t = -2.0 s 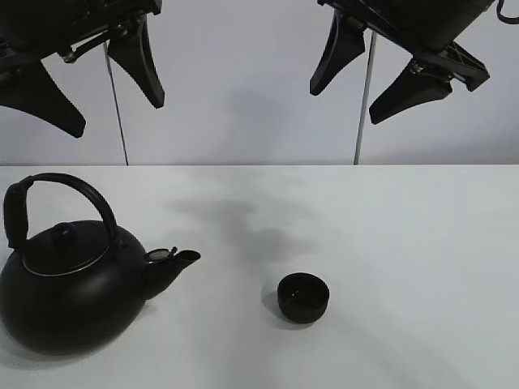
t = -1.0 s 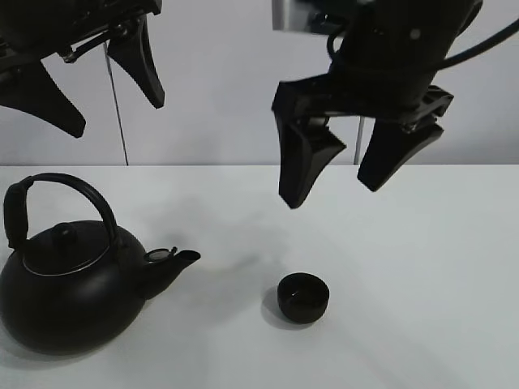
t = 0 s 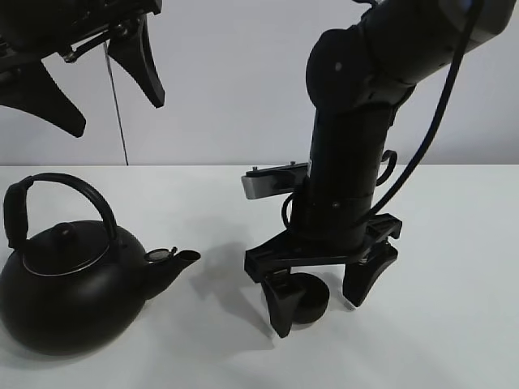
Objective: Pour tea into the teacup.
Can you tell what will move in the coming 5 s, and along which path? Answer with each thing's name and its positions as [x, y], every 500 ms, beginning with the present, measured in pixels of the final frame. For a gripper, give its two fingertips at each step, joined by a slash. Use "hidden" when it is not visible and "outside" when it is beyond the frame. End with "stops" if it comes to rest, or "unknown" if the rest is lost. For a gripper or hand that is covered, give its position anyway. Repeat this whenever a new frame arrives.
small black teacup: [303, 297] [305, 291] [287, 266] [271, 277] [260, 271] [258, 270] [259, 278] [259, 286] stops
right gripper: [282, 336]/[354, 306] [292, 326]/[337, 307] [270, 299]/[318, 285] [253, 309]/[302, 296] [241, 303]/[290, 290] [235, 292]/[289, 279] [230, 286]/[293, 272] [224, 280]/[297, 265] [278, 224]/[355, 223] [339, 161]/[420, 176] [380, 116]/[463, 143]

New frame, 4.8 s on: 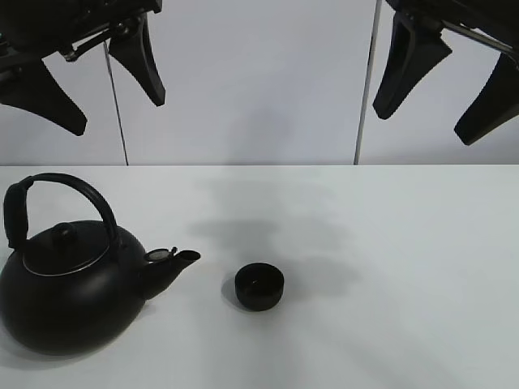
left gripper: [81, 135]/[161, 105] [81, 135]/[161, 105] [81, 135]/[161, 105] [84, 127]/[162, 99] [89, 105]/[163, 81] outside [84, 53]/[75, 39] [48, 117]/[40, 105] [18, 169]/[12, 158] [9, 185]/[3, 172] [32, 208]/[22, 194]

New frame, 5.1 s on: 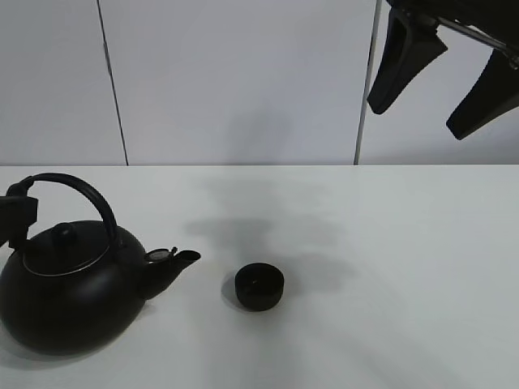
black teapot: [79, 278] [79, 278] [79, 278] [79, 278] [79, 278] [79, 278] [79, 278] [79, 278] [79, 277] [94, 266] [116, 251]
left gripper: [36, 212]/[26, 198] [55, 235]/[55, 212] [61, 240]/[57, 216] [67, 245]/[60, 219] [64, 247]/[58, 221] [53, 243]/[54, 216] [53, 239]/[55, 209] [52, 236]/[54, 204] [53, 235]/[49, 201] [66, 223]/[60, 191] [89, 206]/[84, 176]

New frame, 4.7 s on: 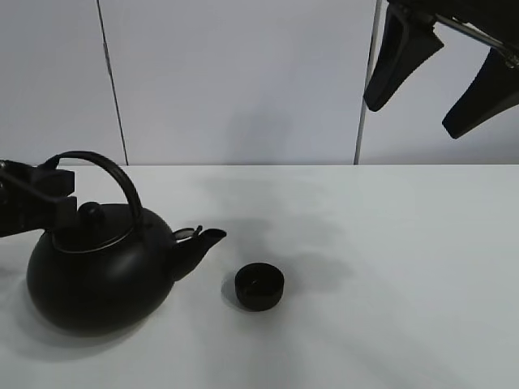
black teapot: [108, 258] [122, 246] [137, 234] [151, 223] [146, 228] [141, 234] [135, 239] [136, 238] [139, 235] [139, 233] [136, 231]
left gripper: [76, 211]/[74, 182] [100, 201]/[92, 171] [123, 191]/[111, 160] [147, 180]/[129, 150] [143, 189]/[127, 153] [138, 199]/[125, 158] [133, 208]/[122, 163] [134, 208]/[122, 162] [135, 206]/[126, 159] [135, 206]/[130, 157] [132, 213]/[130, 156]

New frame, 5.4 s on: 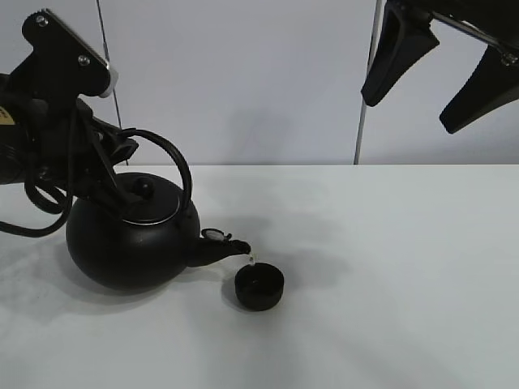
black teapot: [139, 224] [137, 227] [136, 229] [135, 232] [139, 229] [157, 213] [133, 235] [125, 252] [117, 269] [116, 278] [116, 286]
left gripper: [138, 206]/[135, 150] [136, 209]/[135, 152] [136, 211]/[135, 155] [134, 214]/[134, 157] [136, 207]/[133, 155] [147, 171]/[122, 146] [110, 195]/[86, 169] [101, 213]/[79, 184] [92, 230]/[73, 200] [93, 234]/[81, 204] [95, 236]/[90, 207]

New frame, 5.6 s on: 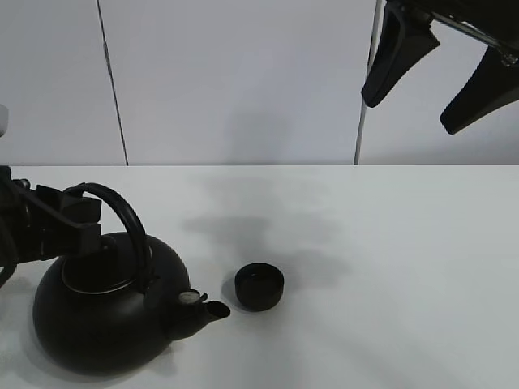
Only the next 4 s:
left gripper: [97, 239]/[100, 211] [44, 280]/[63, 245] [6, 272]/[32, 239] [14, 154]/[44, 129] [65, 65]/[124, 31] [115, 74]/[181, 58] [141, 135]/[209, 116] [138, 141]/[207, 124] [138, 142]/[207, 125]

